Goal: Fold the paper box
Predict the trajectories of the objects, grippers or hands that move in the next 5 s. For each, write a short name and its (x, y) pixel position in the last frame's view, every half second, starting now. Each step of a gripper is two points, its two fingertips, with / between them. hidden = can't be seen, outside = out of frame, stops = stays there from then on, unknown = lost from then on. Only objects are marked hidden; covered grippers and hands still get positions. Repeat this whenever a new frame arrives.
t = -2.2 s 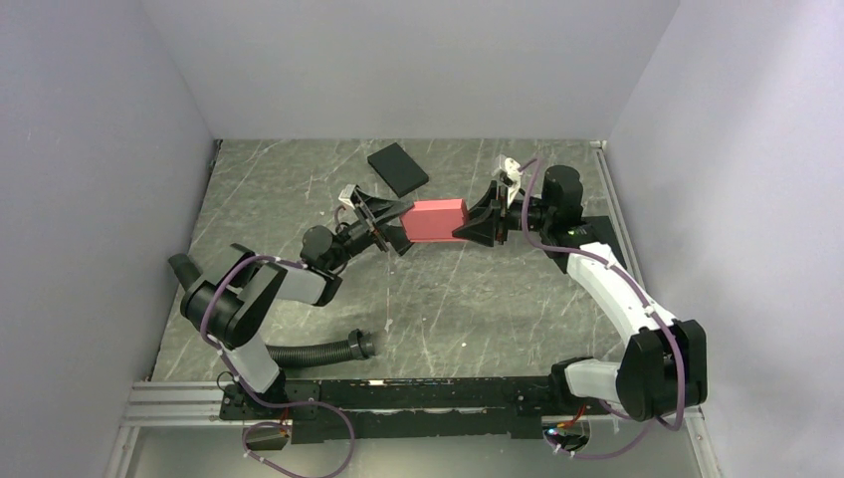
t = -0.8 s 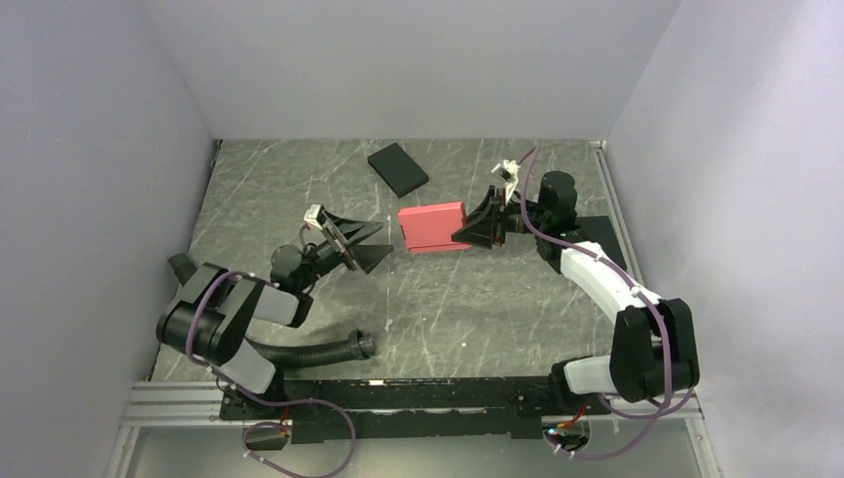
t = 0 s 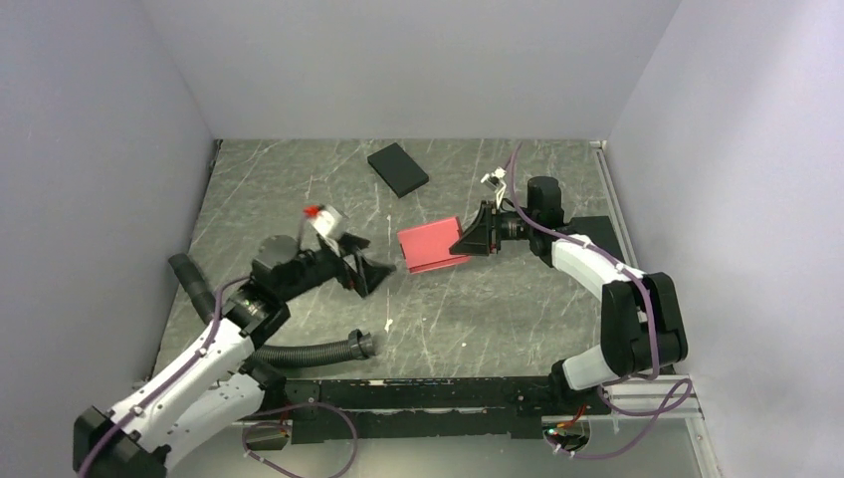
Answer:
red paper box: (433, 246) (431, 247) (430, 248) (428, 247) (426, 247) (426, 248) (418, 244) (414, 224) (419, 218) stops
robot's left gripper: (369, 242)/(394, 265) (379, 252)/(407, 280) (380, 259)/(397, 258) (399, 252)/(404, 251) (409, 252)/(410, 251) (408, 251)/(409, 252) (399, 248)/(400, 249) (397, 229)/(397, 229) (403, 225)/(403, 224) stops
robot's right gripper: (450, 249)/(451, 246) (449, 252)/(449, 250) (446, 250)/(446, 249) (444, 247)/(444, 246) (443, 248)/(443, 247) (444, 243)/(442, 240) (472, 243)/(475, 215) (468, 251)/(469, 221) (462, 237)/(464, 213) (459, 229)/(462, 206) (457, 228)/(459, 206)

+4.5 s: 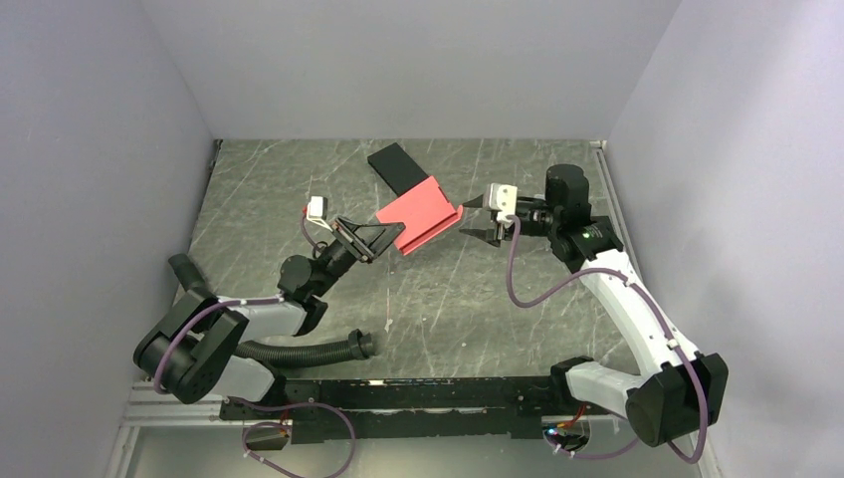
red paper box: (419, 217) (419, 216) (420, 215) (420, 215) (419, 214) (416, 212) (412, 209) (411, 208) (410, 206) (409, 203) (411, 200)
robot's left gripper: (404, 224)/(403, 223) (404, 224)/(403, 223) (404, 224)/(403, 222) (404, 224)/(403, 223) (401, 225)/(401, 224) (390, 219)/(390, 219) (396, 219)/(397, 219) (396, 216)/(397, 217) (396, 217)/(397, 218) (393, 212)/(395, 215) (396, 208)/(398, 211)
robot's right gripper: (460, 229)/(462, 206) (457, 228)/(459, 206) (457, 228)/(459, 204) (457, 223)/(459, 202) (454, 222)/(459, 199) (461, 214)/(468, 199) (455, 199)/(459, 195) (452, 201)/(457, 198) (461, 188)/(463, 189) (460, 182)/(455, 202) (457, 180)/(450, 198)

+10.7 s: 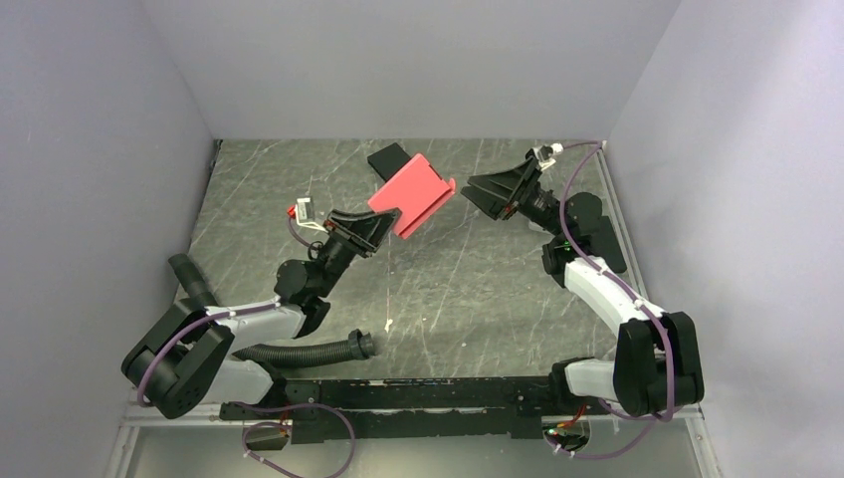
robot's right gripper: (468, 178)/(462, 187) (463, 181)/(458, 192) (462, 182)/(458, 192) (463, 181)/(458, 193) (468, 185)/(472, 180) (453, 196)/(459, 188) (453, 194)/(457, 187) (451, 190)/(455, 185) (448, 187)/(450, 184) stops

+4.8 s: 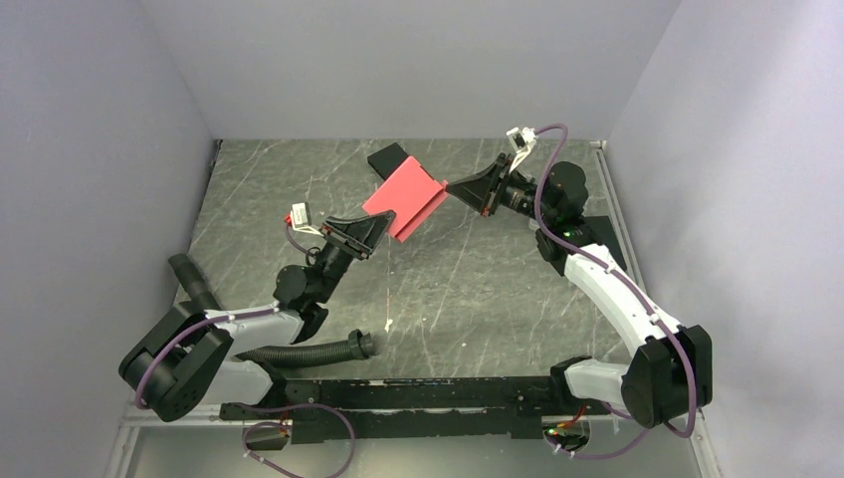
robot's right gripper: (446, 186)/(446, 186) (445, 183)/(445, 183) (443, 181)/(443, 181) (442, 180)/(442, 180) (442, 180)/(442, 180) (440, 186)/(443, 184) (447, 194)/(459, 174) (458, 230)/(458, 191) (451, 216)/(451, 181) stops

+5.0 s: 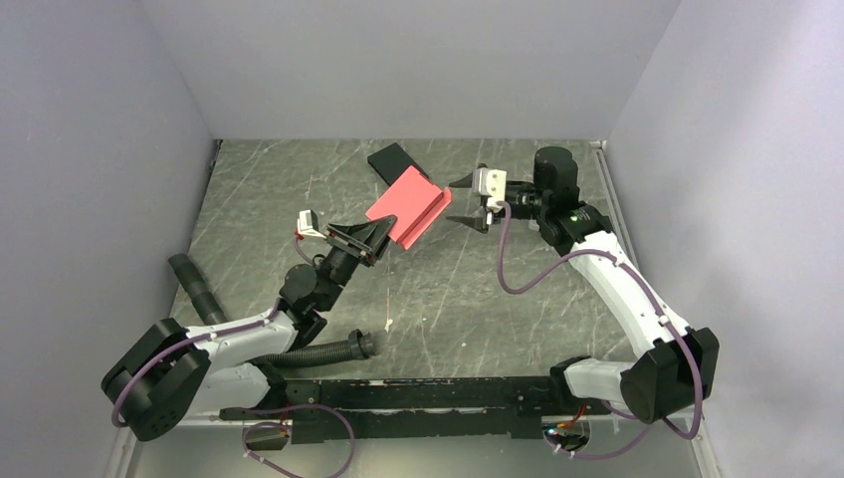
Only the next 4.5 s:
robot's right gripper: (446, 217)/(449, 186) (445, 213)/(447, 188) (444, 214)/(445, 193) (445, 214)/(446, 195) stops

